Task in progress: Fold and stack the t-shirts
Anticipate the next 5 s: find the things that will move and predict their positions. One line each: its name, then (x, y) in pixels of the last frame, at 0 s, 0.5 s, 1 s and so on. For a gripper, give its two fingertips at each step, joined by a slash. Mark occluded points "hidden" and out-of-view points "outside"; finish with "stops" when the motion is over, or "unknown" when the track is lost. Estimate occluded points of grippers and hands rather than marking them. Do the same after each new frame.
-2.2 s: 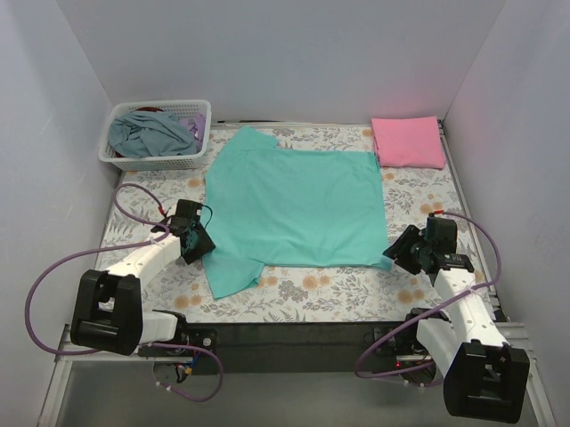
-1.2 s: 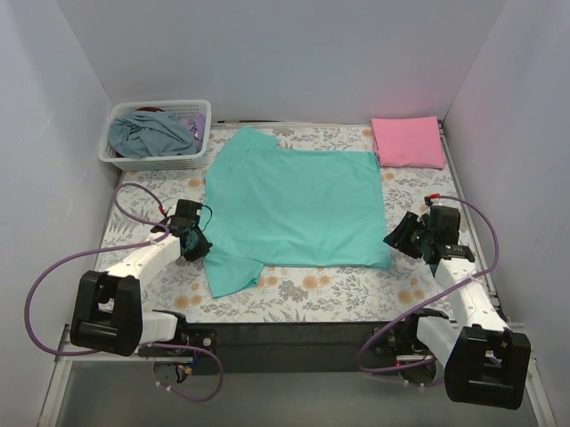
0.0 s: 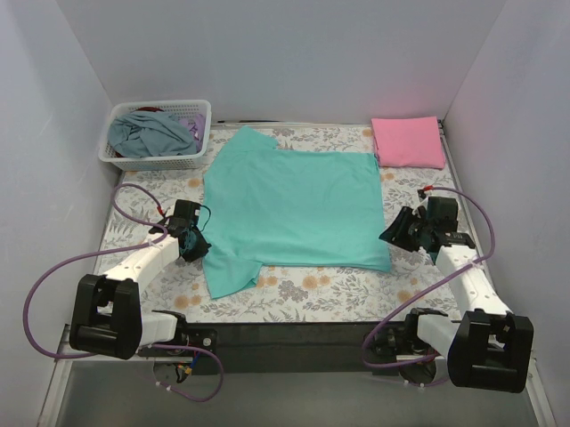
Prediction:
teal t-shirt: (292, 210) (293, 211) (295, 212) (296, 213) (297, 214) (297, 214) (297, 213) (297, 212) (296, 208) (296, 200) (295, 196)
robot's left gripper: (202, 255)/(204, 253) (202, 254)/(204, 253) (202, 255)/(204, 253) (207, 255)/(209, 254) (208, 254)/(210, 253) (208, 254)/(210, 253) (206, 254)/(208, 253) (204, 249)/(205, 247) (204, 242)/(206, 240) (208, 230)/(210, 228) (208, 219)/(210, 218)
robot's right gripper: (381, 236)/(387, 239) (378, 266)/(382, 269) (386, 265)/(390, 269) (389, 264)/(401, 273) (396, 266)/(406, 273) (393, 271)/(402, 277) (397, 275)/(398, 275) (403, 264)/(403, 264) (400, 244)/(400, 244) (399, 227)/(399, 227) (396, 222)/(396, 222)

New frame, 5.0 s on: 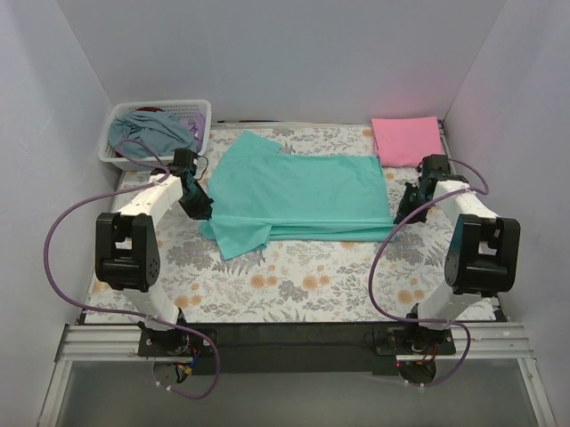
robot's left gripper: (208, 219)/(210, 217) (202, 220)/(215, 210) (215, 249)/(232, 241) (223, 259)/(232, 255) (236, 216)/(238, 215) (233, 192)/(235, 191) (229, 182)/(231, 181) (226, 179)/(227, 178) (223, 178)/(224, 176) (220, 176)/(222, 174) (217, 182)/(227, 173)
robot's right gripper: (396, 222)/(396, 222) (389, 220)/(398, 224) (364, 223)/(382, 224) (358, 244)/(376, 245) (352, 243)/(368, 242) (345, 241)/(359, 240) (345, 239)/(360, 237) (359, 228)/(373, 230) (363, 230)/(373, 233) (368, 231)/(376, 235) (369, 228)/(379, 233)

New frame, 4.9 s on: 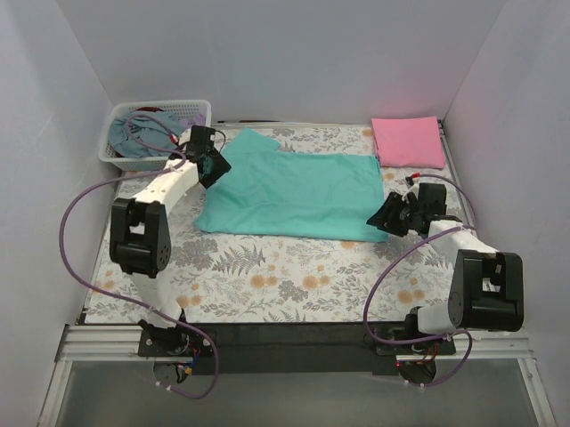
teal t-shirt: (290, 189) (290, 189) (290, 189) (290, 191) (289, 199) (289, 213) stops
robot's left gripper: (214, 181)/(225, 171) (195, 219)/(206, 208) (194, 225)/(204, 214) (196, 229)/(198, 228) (192, 247)/(193, 245) (183, 247)/(189, 236) (223, 236)/(229, 230) (224, 243)/(229, 238) stops
robot's right gripper: (368, 222)/(377, 226) (360, 223)/(368, 227) (359, 229)/(367, 233) (361, 231)/(368, 236) (369, 239)/(376, 245) (353, 240)/(362, 243) (279, 213)/(286, 213) (253, 208)/(260, 208) (244, 213)/(249, 214) (237, 215)/(240, 216) (248, 201)/(251, 200)

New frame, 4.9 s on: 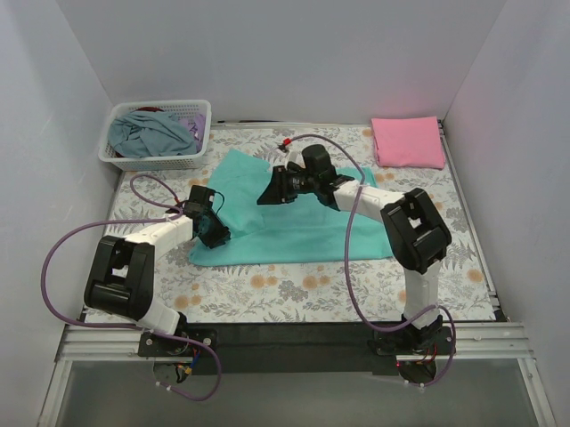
teal t-shirt: (289, 213) (289, 213) (289, 213) (289, 213) (290, 212) (290, 212) (290, 213) (293, 233) (295, 242) stops
robot's left gripper: (223, 242)/(228, 238) (228, 225)/(233, 220) (233, 224)/(237, 220) (246, 213)/(250, 209) (251, 219)/(256, 213) (225, 221)/(234, 214) (217, 259)/(228, 253) (215, 287)/(227, 278) (204, 217)/(223, 209) (205, 201)/(217, 196) (213, 200)/(225, 196)
robot's right gripper: (258, 201)/(261, 200) (317, 221)/(321, 221) (348, 234)/(352, 236) (354, 228)/(357, 230) (362, 230)/(364, 233) (338, 221)/(344, 222) (346, 246)/(356, 246) (351, 280)/(364, 280) (345, 238)/(356, 236) (341, 238)/(352, 236) (340, 240)/(350, 237)

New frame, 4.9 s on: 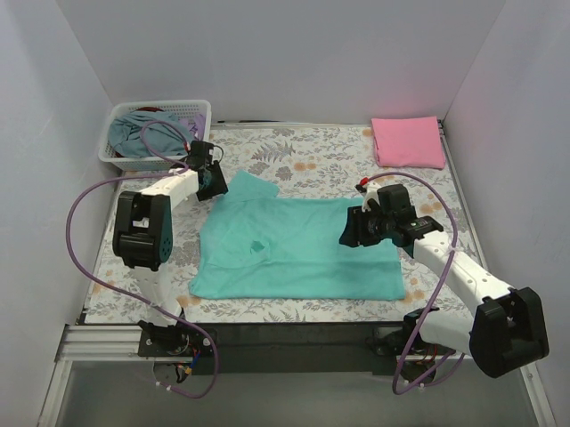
teal t-shirt: (296, 244) (296, 244) (296, 244) (296, 244) (296, 244) (296, 244) (296, 241) (297, 245) (296, 253) stops
robot's left gripper: (211, 197)/(223, 193) (218, 200)/(223, 198) (220, 200)/(222, 200) (220, 200)/(222, 200) (220, 200)/(222, 200) (219, 200)/(221, 199) (212, 186)/(214, 185) (207, 203)/(209, 203) (205, 224)/(207, 223) (206, 239)/(208, 238) (201, 238)/(211, 233)
robot's right gripper: (340, 240)/(350, 238) (344, 228)/(355, 225) (375, 200)/(386, 200) (381, 202)/(390, 203) (378, 201)/(383, 202) (379, 201)/(379, 201) (388, 190)/(388, 190) (392, 214)/(392, 214) (395, 227)/(395, 227) (393, 237)/(393, 237) (390, 235)/(395, 237)

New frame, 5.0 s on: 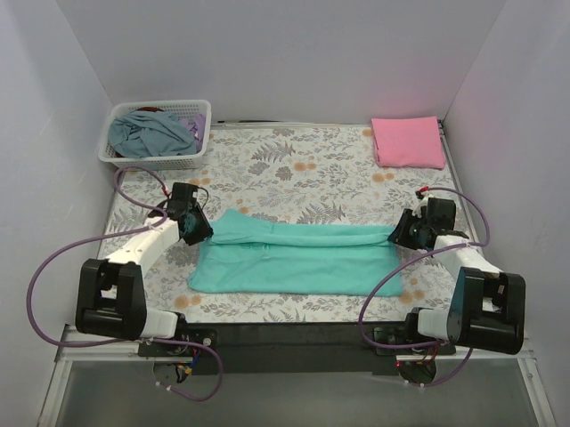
robot's left gripper: (202, 239)/(210, 235) (203, 214)/(223, 206) (215, 216)/(232, 212) (227, 215)/(234, 214) (231, 208)/(233, 208) (225, 243)/(227, 242) (226, 260)/(230, 258) (215, 264)/(230, 255) (217, 260)/(232, 251) stops
robot's right gripper: (390, 237)/(394, 239) (383, 228)/(396, 233) (361, 238)/(375, 239) (360, 243)/(373, 244) (360, 244)/(374, 244) (348, 244)/(360, 242) (309, 234)/(319, 231) (259, 240)/(267, 237) (261, 266)/(267, 263) (276, 241)/(283, 237) (286, 260)/(294, 257)

